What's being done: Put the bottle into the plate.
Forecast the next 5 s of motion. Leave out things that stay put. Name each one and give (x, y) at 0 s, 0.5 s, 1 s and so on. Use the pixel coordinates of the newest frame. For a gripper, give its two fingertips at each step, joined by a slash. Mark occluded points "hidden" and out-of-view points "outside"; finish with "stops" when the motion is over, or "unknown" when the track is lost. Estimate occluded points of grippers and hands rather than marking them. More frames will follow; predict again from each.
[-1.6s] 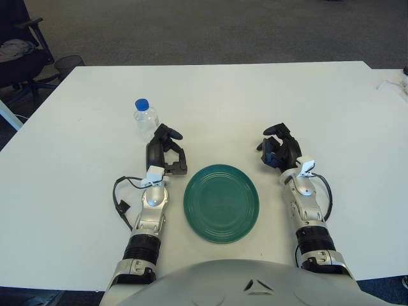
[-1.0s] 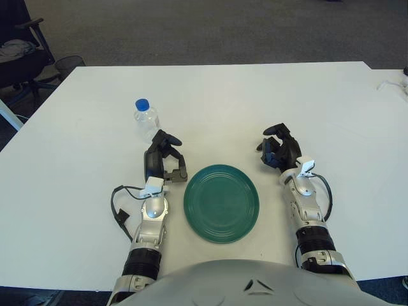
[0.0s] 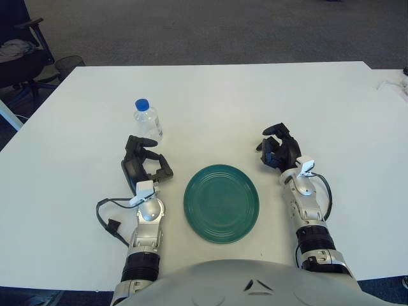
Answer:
left gripper: (145, 152)/(157, 143) (149, 149)/(151, 142) (154, 146)/(144, 141) (159, 143)/(133, 134) (163, 142)/(121, 129) (161, 136)/(119, 124) (159, 132)/(118, 122) (159, 129)/(121, 118) (159, 124)/(122, 113) (162, 119)/(127, 106) (166, 112)/(133, 98)

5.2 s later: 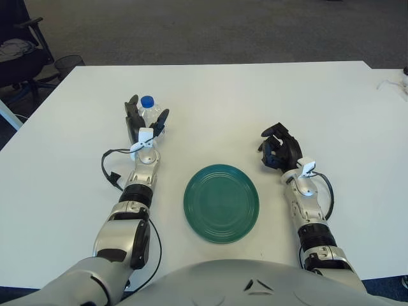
clear plastic bottle with blue cap: (152, 119) (156, 117) (158, 117) (159, 116) (160, 116) (161, 115) (164, 115) stops
left gripper: (168, 109)/(136, 95) (172, 110)/(143, 96) (174, 109)/(146, 96) (175, 108)/(148, 95) (177, 108)/(149, 95) (178, 110)/(152, 96) (182, 118)/(157, 104) (183, 119)/(157, 106) (182, 118)/(157, 106) (182, 117)/(157, 106) (176, 113)/(157, 103)

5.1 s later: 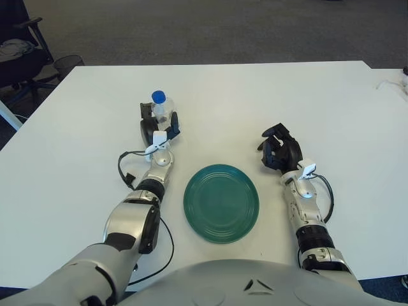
clear plastic bottle with blue cap: (164, 112) (164, 112) (164, 99) (173, 86) (208, 128) (218, 155) (225, 167) (224, 169) (222, 174) (220, 179) (223, 179)
left gripper: (175, 112)/(157, 103) (175, 112)/(158, 101) (175, 100)/(158, 86) (185, 93)/(165, 66) (211, 146)/(222, 115) (213, 171)/(234, 145) (215, 178)/(240, 158) (214, 178)/(239, 161) (211, 180)/(238, 168) (208, 181)/(239, 175) (207, 181)/(243, 173)

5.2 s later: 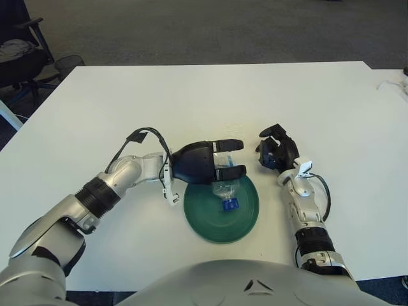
left gripper: (207, 182)/(246, 171) (205, 186)/(253, 166) (201, 187)/(255, 163) (197, 178)/(248, 147) (200, 153)/(232, 97) (176, 108)/(178, 59) (163, 95)/(154, 67) (171, 111)/(167, 97) (178, 125)/(178, 121) (178, 126)/(178, 123) (179, 129)/(179, 126)

